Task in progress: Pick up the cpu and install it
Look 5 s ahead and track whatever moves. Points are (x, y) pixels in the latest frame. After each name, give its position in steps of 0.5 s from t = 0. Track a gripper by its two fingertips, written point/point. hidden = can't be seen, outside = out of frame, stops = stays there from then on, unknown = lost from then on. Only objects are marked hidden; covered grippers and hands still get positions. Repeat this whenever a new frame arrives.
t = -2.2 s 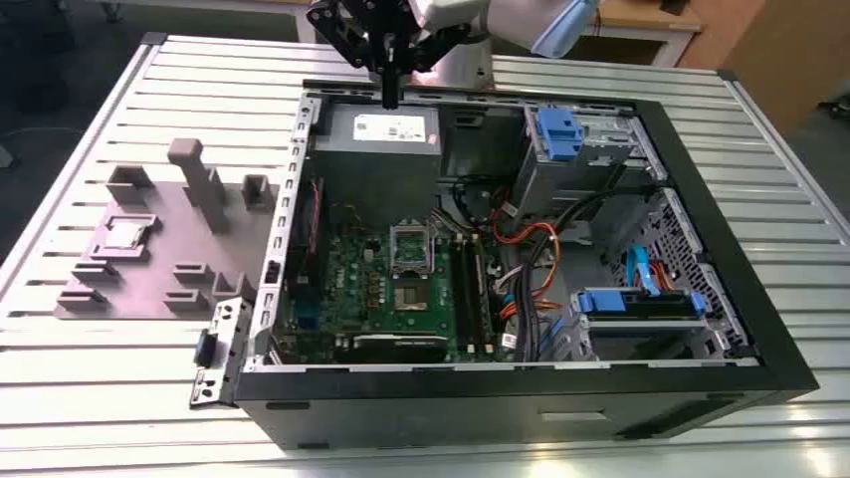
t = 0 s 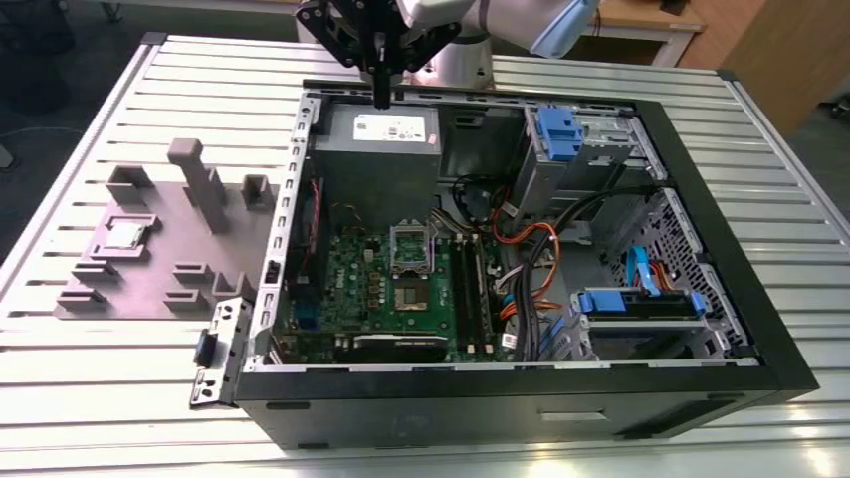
gripper: (388, 107)/(387, 107) (382, 107)/(381, 107) (379, 107)/(379, 107) (377, 107)/(376, 107) (375, 107)/(375, 107) (374, 107)/(374, 107) (373, 107)/(372, 107) stops

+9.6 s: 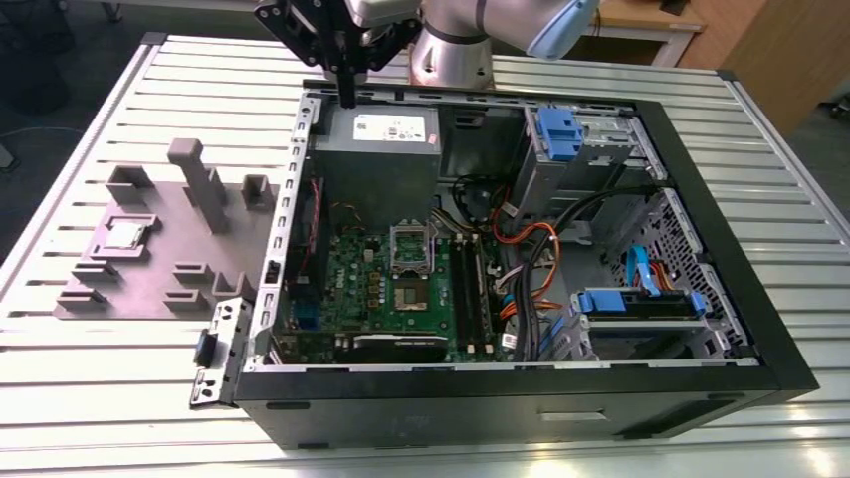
gripper: (353, 107)/(352, 107) (351, 107)/(350, 107) (349, 107)/(349, 107) (347, 107)/(347, 107) (346, 107)/(345, 107) (345, 107)/(344, 107) (343, 107)/(342, 107) (340, 107)/(340, 107) (338, 107)/(337, 107) stops

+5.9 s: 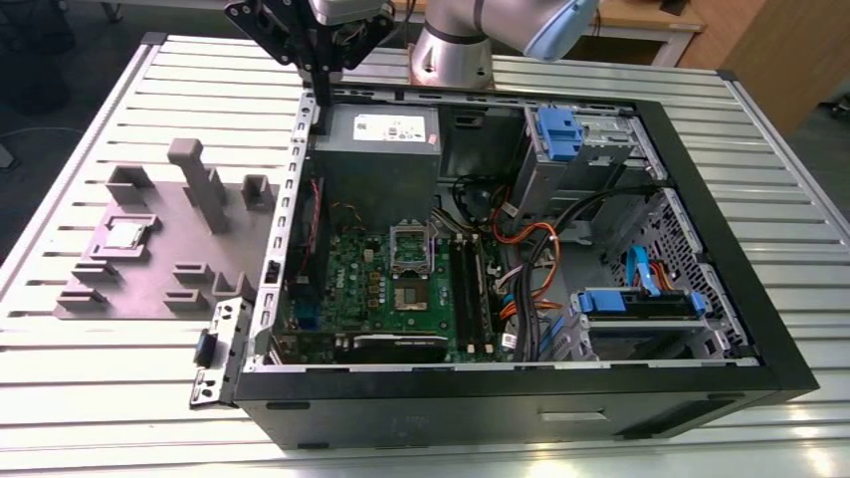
gripper: (329, 106)/(329, 106) (327, 106)/(326, 106) (325, 106)/(324, 106) (323, 106)/(322, 106) (323, 106)/(322, 106) (322, 106)/(321, 106) (320, 106)/(320, 106) (319, 106)/(318, 106) stops

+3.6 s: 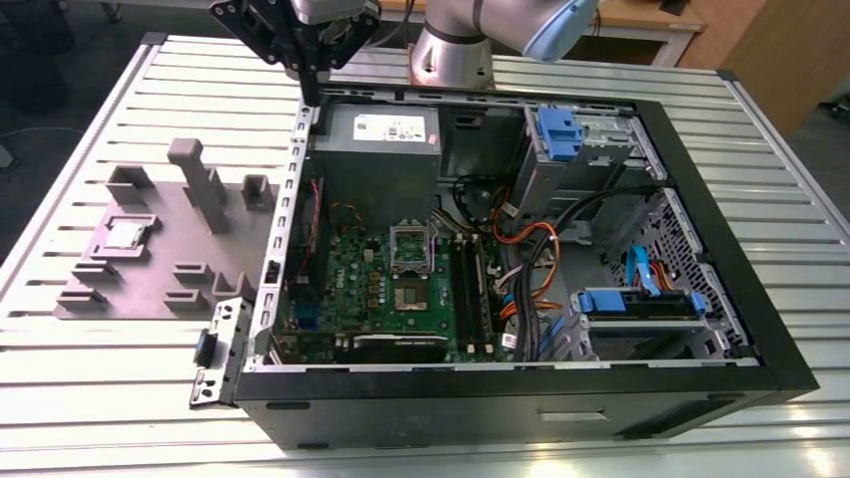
gripper: (318, 106)/(317, 106) (316, 106)/(315, 106) (314, 106)/(313, 106) (312, 106)/(311, 106) (310, 106)/(309, 106) (308, 106)/(307, 106) (307, 106)/(306, 106) (304, 106)/(304, 106) (300, 106)/(299, 106) (296, 106)/(295, 106) (292, 106)/(291, 106)

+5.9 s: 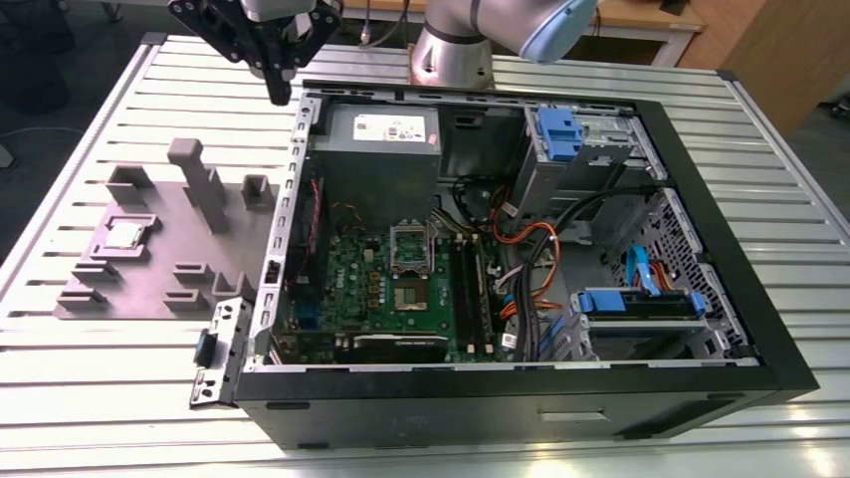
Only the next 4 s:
gripper: (286, 105)/(285, 105) (283, 105)/(282, 105) (280, 105)/(279, 105) (277, 105)/(276, 105) (274, 105)/(273, 105) (271, 105)/(270, 105) (268, 105)/(267, 105) stops

